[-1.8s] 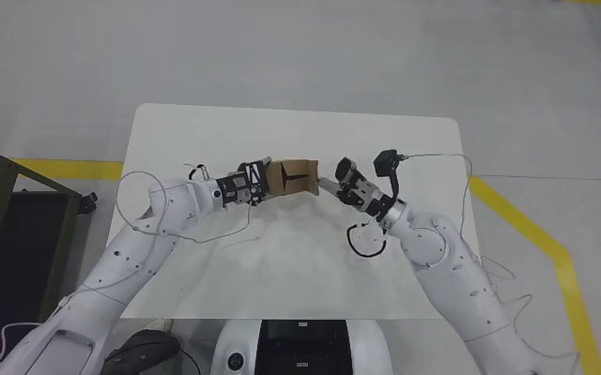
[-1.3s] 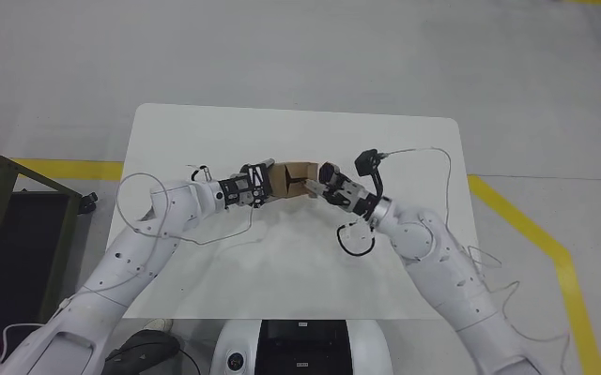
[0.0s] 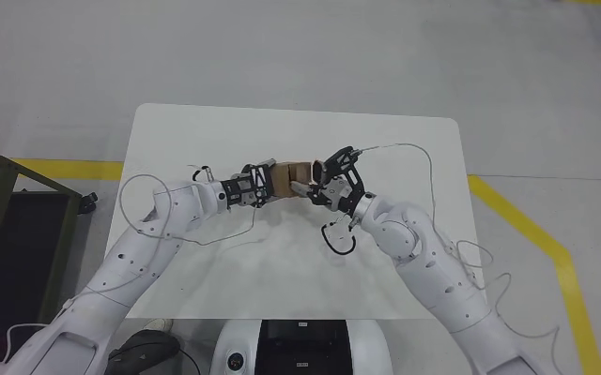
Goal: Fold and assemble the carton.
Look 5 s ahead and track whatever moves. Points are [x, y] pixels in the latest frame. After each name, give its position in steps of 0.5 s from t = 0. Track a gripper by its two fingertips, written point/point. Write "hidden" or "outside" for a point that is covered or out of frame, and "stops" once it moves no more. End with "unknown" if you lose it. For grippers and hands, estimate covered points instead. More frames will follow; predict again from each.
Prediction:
robot's right gripper: [288, 186]/[312, 167] [287, 183]/[303, 170] [286, 174]/[297, 166] [293, 172]/[301, 166] [289, 170]/[297, 165] [293, 163]/[294, 163] [285, 167]/[304, 156] [291, 162]/[302, 157] [289, 164]/[295, 160] [286, 165]/[306, 154] [296, 166]/[307, 160]

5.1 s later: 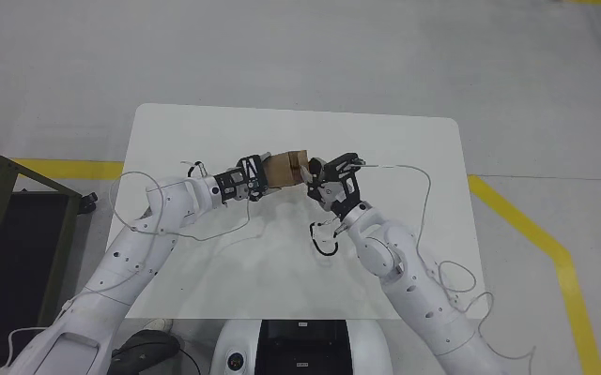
brown cardboard carton: [285, 170] [284, 169] [284, 169] [284, 169] [284, 169] [284, 169] [285, 169] [285, 169] [283, 170] [281, 178] [278, 187]
robot's left gripper: [268, 153]/[279, 188] [268, 152]/[279, 188] [267, 152]/[279, 188] [267, 152]/[279, 188] [268, 152]/[279, 188] [269, 152]/[280, 188] [269, 152]/[279, 188] [268, 152]/[279, 188] [266, 152]/[278, 187] [273, 170]/[280, 206] [259, 168]/[269, 216]
robot's right gripper: [297, 167]/[306, 162] [295, 169]/[299, 167] [293, 169]/[300, 164] [291, 169]/[298, 165] [294, 165]/[295, 164] [285, 169]/[293, 164] [289, 166]/[290, 166] [276, 172]/[291, 163] [288, 164]/[297, 159] [288, 175]/[295, 169] [291, 193]/[304, 175]

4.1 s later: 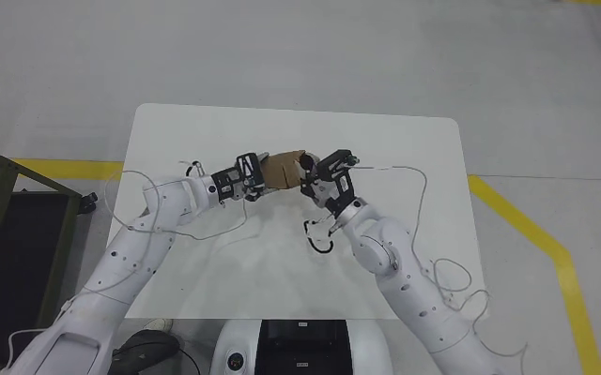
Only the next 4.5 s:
brown cardboard carton: [283, 171] [280, 180] [278, 189] [277, 191] [277, 191] [279, 191] stops
robot's left gripper: [266, 153]/[278, 189] [272, 175]/[278, 210] [254, 166]/[266, 215] [230, 148]/[251, 199] [244, 152]/[262, 204] [245, 146]/[265, 197] [248, 148]/[268, 198] [240, 138]/[263, 190] [186, 113]/[225, 165] [151, 122]/[198, 173]
robot's right gripper: [290, 162]/[297, 157] [291, 180]/[298, 173] [290, 195]/[304, 176] [286, 197]/[297, 179] [290, 197]/[301, 181] [292, 196]/[302, 181] [294, 195]/[303, 181] [292, 198]/[303, 180] [322, 194]/[352, 158] [343, 183]/[389, 140]

